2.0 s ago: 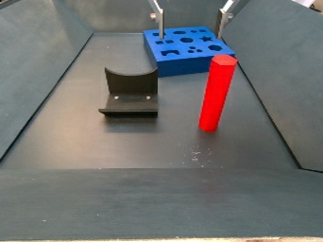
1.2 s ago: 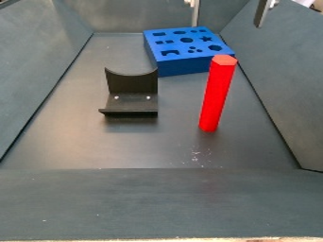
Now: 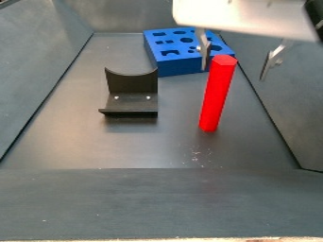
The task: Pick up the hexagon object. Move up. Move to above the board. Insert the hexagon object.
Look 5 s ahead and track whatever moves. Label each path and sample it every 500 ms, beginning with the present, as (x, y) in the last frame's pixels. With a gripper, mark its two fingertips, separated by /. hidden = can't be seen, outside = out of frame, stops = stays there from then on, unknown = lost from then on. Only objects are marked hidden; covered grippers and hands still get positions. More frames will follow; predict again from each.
red hexagonal peg: (217, 92) (228, 95) (228, 95) (226, 77) (232, 57) (239, 30) (240, 18) (239, 16) (235, 14) (227, 10) (224, 15)
gripper: (207, 68)/(257, 78) (221, 81)/(242, 86) (221, 81)/(242, 86) (219, 66)/(241, 71) (220, 46)/(241, 50) (236, 10)/(256, 13) (233, 3)/(250, 6) (232, 2)/(248, 4) (231, 3)/(246, 5) outside (221, 3)/(234, 5)

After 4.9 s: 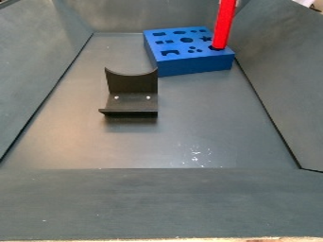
red hexagonal peg: (225, 15) (221, 17) (221, 17) (221, 17) (221, 17) (221, 17) (221, 17) (222, 17) (222, 22) (220, 29) (218, 34)
gripper: (222, 3)/(235, 5) (217, 4)/(230, 7) (218, 4)/(229, 7) (220, 5)/(230, 8) (220, 5)/(230, 8) (220, 5)/(230, 8) (219, 5)/(230, 8) (219, 9)/(231, 11) (217, 12)/(230, 15) (215, 19)/(228, 22) (215, 24)/(227, 27)

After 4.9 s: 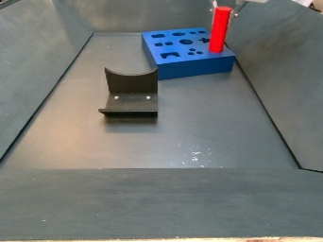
red hexagonal peg: (219, 34) (218, 37) (218, 37) (217, 36) (217, 35) (217, 34) (219, 27) (223, 15) (228, 7) hidden hidden
gripper: (215, 23)/(227, 26) (214, 26)/(227, 29) (214, 26)/(226, 29) (214, 26)/(226, 29) (213, 24)/(225, 27) (213, 24)/(226, 27) (215, 16)/(227, 19) (218, 3)/(231, 5) outside outside outside

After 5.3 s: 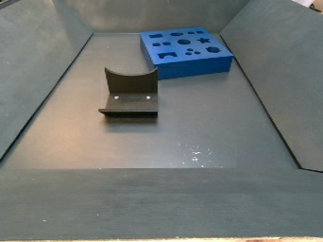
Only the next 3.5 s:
red hexagonal peg: hidden (199, 0) (209, 0) (216, 5) (218, 13) (218, 18) (216, 23) (217, 30)
gripper: outside outside outside outside (210, 5)/(224, 2) (210, 7)/(224, 4) (206, 15)/(219, 13) (208, 22)/(221, 19)

